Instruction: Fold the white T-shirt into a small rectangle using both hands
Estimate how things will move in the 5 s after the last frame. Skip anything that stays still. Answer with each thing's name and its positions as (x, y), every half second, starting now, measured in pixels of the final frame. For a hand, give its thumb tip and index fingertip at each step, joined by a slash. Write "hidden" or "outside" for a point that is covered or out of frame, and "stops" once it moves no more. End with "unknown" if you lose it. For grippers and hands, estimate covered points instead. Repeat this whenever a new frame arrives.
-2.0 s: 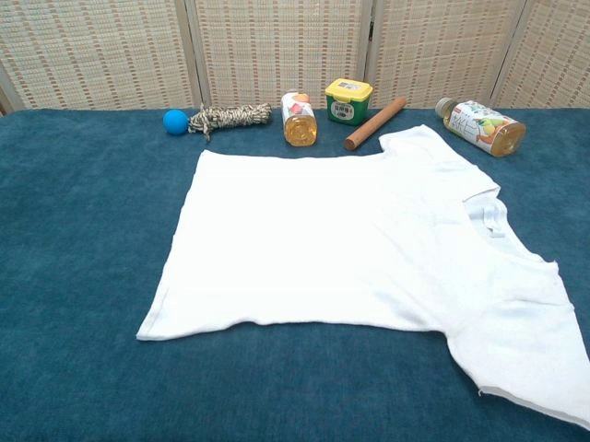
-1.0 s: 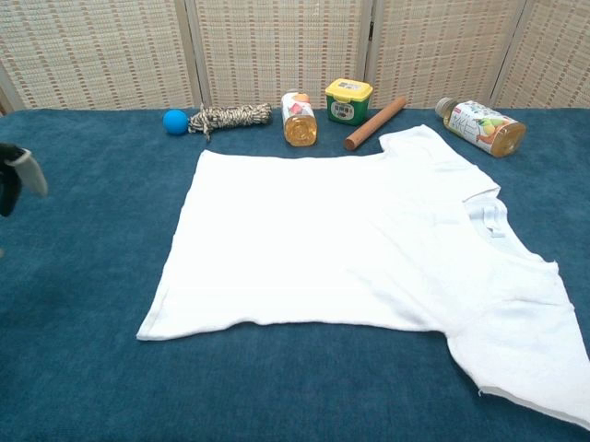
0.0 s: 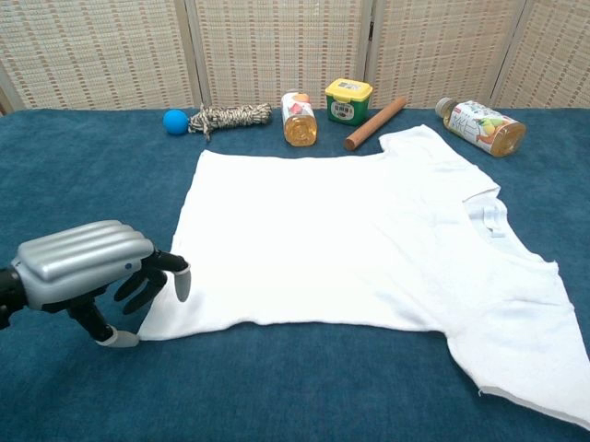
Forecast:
left robot hand: (137, 341)/(183, 299) (148, 344)/(194, 304) (158, 334)/(193, 300) (168, 312)/(189, 297) (171, 293)/(183, 292) (165, 286)/(174, 288) (160, 286)/(169, 287) (155, 286)/(164, 287) (152, 286)/(162, 286) (151, 287)/(160, 288) (150, 289)/(159, 290)
right robot hand: outside outside outside outside outside outside outside (588, 355)/(577, 325) (580, 350)/(562, 321) (567, 345)/(550, 325) (569, 346)/(555, 333)

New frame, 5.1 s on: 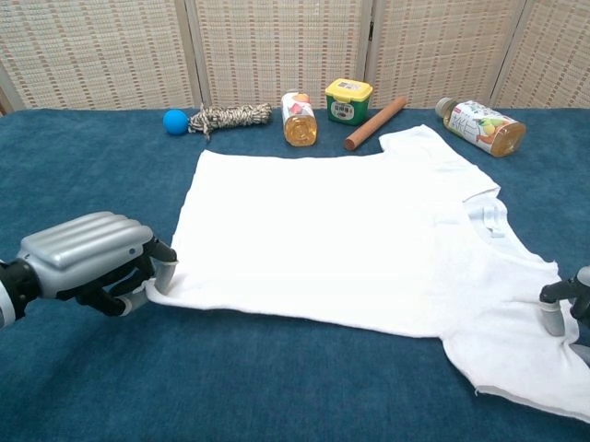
white T-shirt: (371, 254) (370, 254) (368, 251) (364, 249) (358, 259) (342, 285) (322, 324) (318, 320) (326, 304) (340, 291) (343, 285)
left robot hand: (150, 290)/(159, 291) (147, 287)/(158, 288) (138, 273)/(147, 270) (103, 274)/(112, 268) (61, 290)/(71, 283) (29, 304)/(40, 296) outside outside (56, 296)/(66, 293) (110, 263)/(119, 261) (135, 239)/(144, 236)
right robot hand: (570, 346)/(557, 334) (555, 340)/(550, 331) (549, 311)/(548, 303) (574, 299)/(572, 291) (588, 297)/(588, 290) outside outside outside outside outside (579, 241)/(579, 233)

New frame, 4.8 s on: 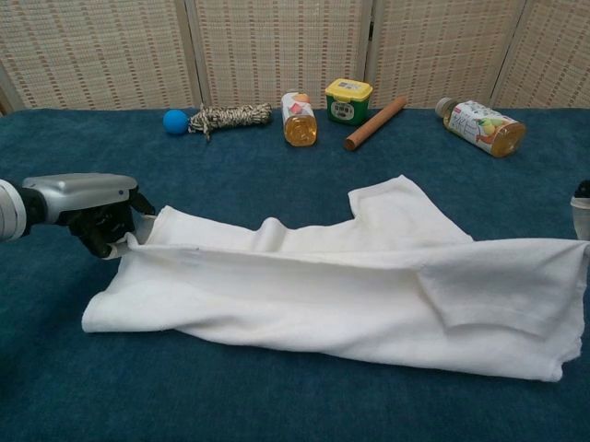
white T-shirt: (346, 288) (338, 279) (327, 270) (324, 267) (321, 266) stops
left robot hand: (131, 245)/(140, 242) (141, 229)/(150, 227) (142, 221)/(151, 218) (140, 221)/(156, 206) (134, 220)/(164, 174) (125, 213)/(156, 160) (115, 204)/(145, 149) (108, 198)/(137, 139) (99, 198)/(129, 139) (88, 199)/(117, 141) (79, 196)/(107, 137)
right robot hand: (588, 249)/(584, 240) (566, 228)/(570, 221) (546, 218)/(549, 211) (523, 208)/(526, 200) (498, 194)/(501, 187) (481, 196)/(483, 188) (478, 207)/(473, 154) (476, 221)/(458, 167) (489, 264)/(475, 243) (473, 264)/(462, 250) (459, 239)/(456, 231)

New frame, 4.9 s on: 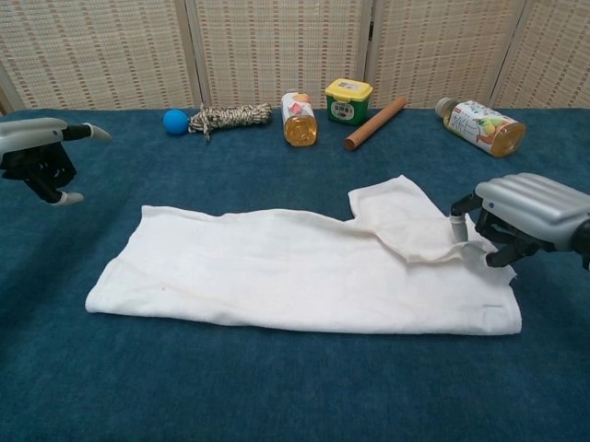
left robot hand: (82, 197)/(111, 139) (65, 190)/(92, 129) (55, 190)/(84, 130) (51, 190)/(80, 128) (46, 193)/(75, 132) (41, 195)/(70, 135) (41, 196)/(70, 135) (42, 195)/(71, 135) (41, 195)/(70, 134) (41, 197)/(72, 136) (43, 201)/(74, 140)
right robot hand: (465, 250)/(461, 243) (438, 192)/(439, 180) (424, 182)/(427, 173) (419, 172)/(411, 153) (417, 190)/(402, 155) (411, 196)/(395, 171) (407, 194)/(398, 180) (410, 181)/(406, 171) (421, 179)/(417, 168) (441, 215)/(428, 201) (461, 254)/(431, 228)

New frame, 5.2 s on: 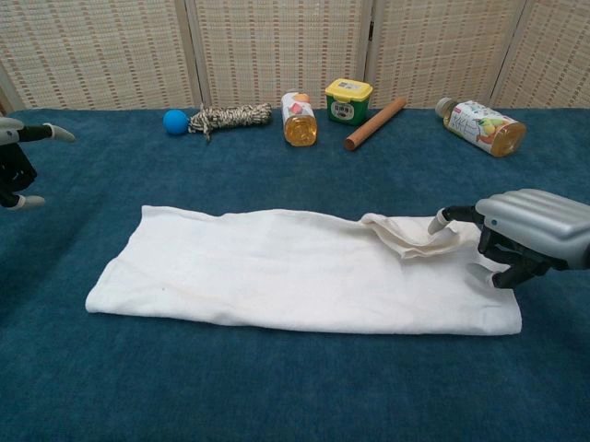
left robot hand: (44, 201)/(75, 139) (48, 202)/(79, 141) (42, 193)/(74, 132) (58, 214)/(100, 161) (77, 232)/(127, 189) (96, 248)/(147, 212) (111, 257)/(164, 224) (119, 258)/(170, 228) (125, 257)/(173, 228) (133, 250)/(176, 227) (141, 237)/(172, 224)
right robot hand: (468, 267)/(431, 232) (489, 291)/(452, 254) (495, 256)/(456, 216) (558, 167)/(519, 120) (588, 133)/(566, 81) (588, 138)/(581, 84) outside outside outside outside outside

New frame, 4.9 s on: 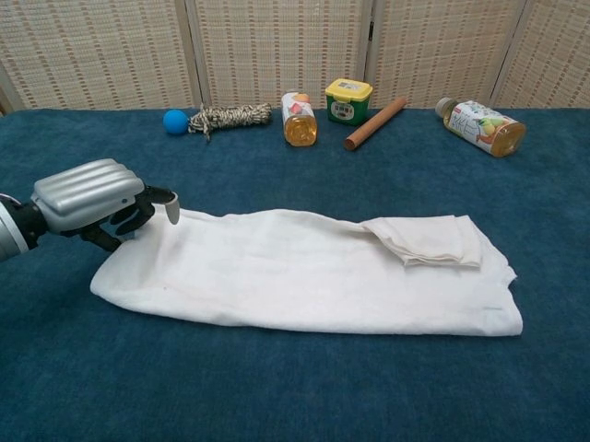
white T-shirt: (313, 272) (313, 272) (312, 272) (310, 272) (305, 272) (258, 271) (164, 271) (136, 272) (163, 270) (191, 266) (207, 268)
left robot hand: (140, 239)/(173, 223) (147, 231)/(166, 230) (149, 239)/(164, 242) (141, 246)/(148, 251) (111, 238)/(119, 240) (52, 232)/(61, 231) outside outside (60, 208)/(67, 205) (163, 194)/(171, 192) (224, 213)/(231, 211)

